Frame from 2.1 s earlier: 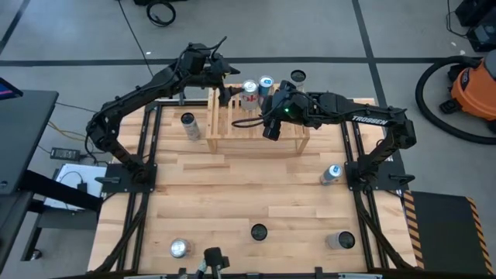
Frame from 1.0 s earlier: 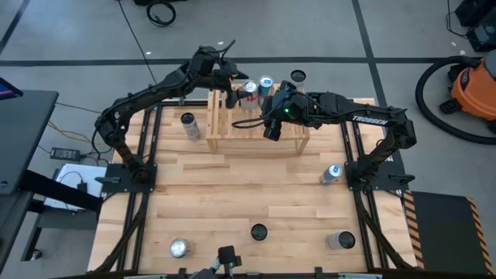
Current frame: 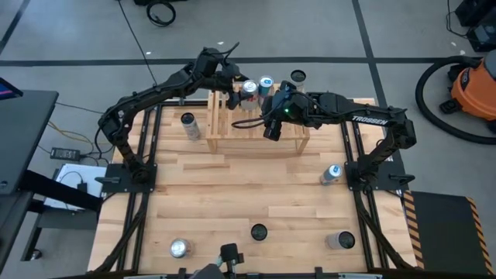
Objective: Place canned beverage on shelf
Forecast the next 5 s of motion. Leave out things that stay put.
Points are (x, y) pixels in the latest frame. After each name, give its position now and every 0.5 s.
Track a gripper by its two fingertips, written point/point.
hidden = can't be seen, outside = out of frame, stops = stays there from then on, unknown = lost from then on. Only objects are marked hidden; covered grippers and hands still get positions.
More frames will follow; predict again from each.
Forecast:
robot's right gripper: (261, 116)/(266, 102) (261, 116)/(266, 102) (261, 116)/(266, 102) (261, 116)/(266, 102) (261, 116)/(266, 102) (262, 116)/(267, 102) (262, 116)/(267, 102) (262, 116)/(267, 102) (256, 112)/(262, 98) (242, 103)/(248, 89) (236, 92)/(244, 78)

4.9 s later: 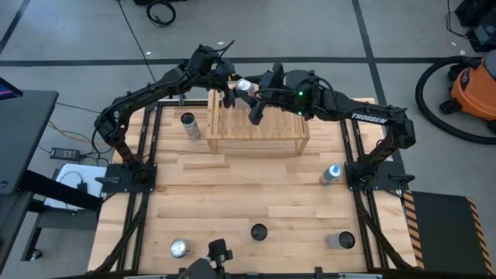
robot's left gripper: (242, 80)/(246, 93) (242, 80)/(246, 93) (243, 83)/(247, 96) (242, 82)/(246, 95) (243, 82)/(246, 95) (241, 79)/(246, 96) (237, 76)/(242, 93) (223, 75)/(230, 92) (223, 79)/(229, 96) (215, 89)/(222, 104) (199, 98)/(207, 114)
robot's right gripper: (237, 93)/(244, 79) (236, 91)/(244, 77) (236, 91)/(244, 77) (236, 91)/(244, 77) (236, 91)/(244, 77) (236, 91)/(244, 77) (236, 91)/(244, 77) (236, 91)/(244, 77) (235, 94)/(242, 79) (239, 108)/(245, 93) (252, 126)/(256, 111)

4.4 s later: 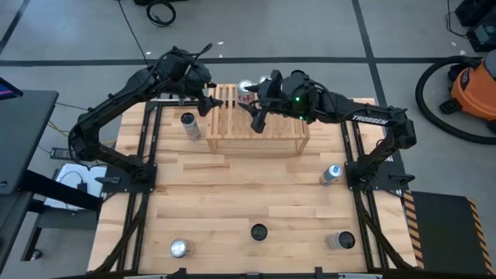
tall silver can with black lid: (191, 126) (191, 126) (191, 126) (191, 126) (191, 126) (191, 126) (191, 126) (191, 121) (190, 108) (189, 92) (205, 90)
robot's left gripper: (217, 87)/(223, 103) (204, 97)/(212, 112) (185, 102)/(195, 116) (184, 111)/(194, 124) (185, 116)/(196, 128) (185, 119)/(195, 131) (186, 121)/(193, 129) (187, 115)/(194, 124) (177, 99)/(186, 108) (177, 82)/(187, 91) (196, 83)/(205, 93)
robot's right gripper: (238, 104)/(245, 90) (249, 123)/(253, 109) (255, 136)/(259, 121) (257, 151)/(259, 135) (258, 155)/(259, 139) stops

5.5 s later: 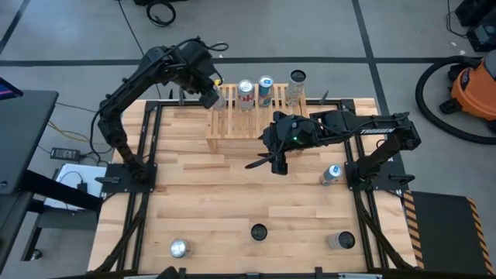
robot's left gripper: (205, 87)/(213, 97) (208, 90)/(217, 100) (208, 90)/(217, 100) (209, 89)/(218, 99) (210, 89)/(219, 99) (212, 91)/(221, 101) stops

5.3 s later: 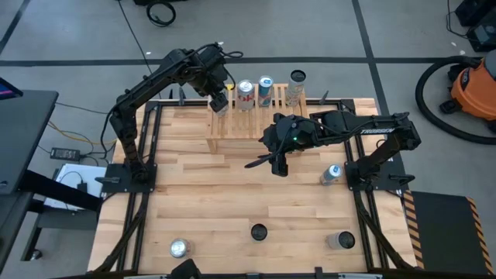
robot's left gripper: (212, 91)/(222, 103) (200, 87)/(210, 100) (194, 89)/(204, 103) (190, 98)/(200, 113) (194, 108)/(202, 123) (195, 115)/(204, 129) stops
robot's right gripper: (259, 157)/(260, 142) (258, 157)/(260, 142) (248, 153)/(250, 138) (233, 139)/(235, 123) (249, 177)/(244, 162) (273, 219)/(265, 202) (272, 227)/(264, 209) (269, 219)/(261, 200) (269, 218)/(261, 193) (267, 243)/(258, 218) (260, 243)/(255, 220)

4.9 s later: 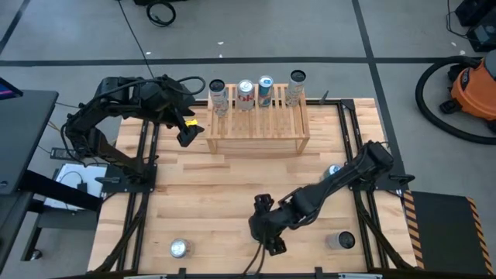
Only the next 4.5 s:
tall silver can with black lid: (259, 232) hidden hidden hidden hidden hidden (295, 119) (299, 106) (296, 108) (296, 109)
robot's right gripper: (260, 242)/(254, 219) (258, 245)/(255, 222) (259, 246)/(257, 226) (257, 239)/(258, 223) (264, 202)/(268, 186) (284, 150)/(291, 137) (293, 122)/(300, 109) (297, 111)/(303, 100) (293, 113)/(300, 102) (293, 116)/(300, 103)

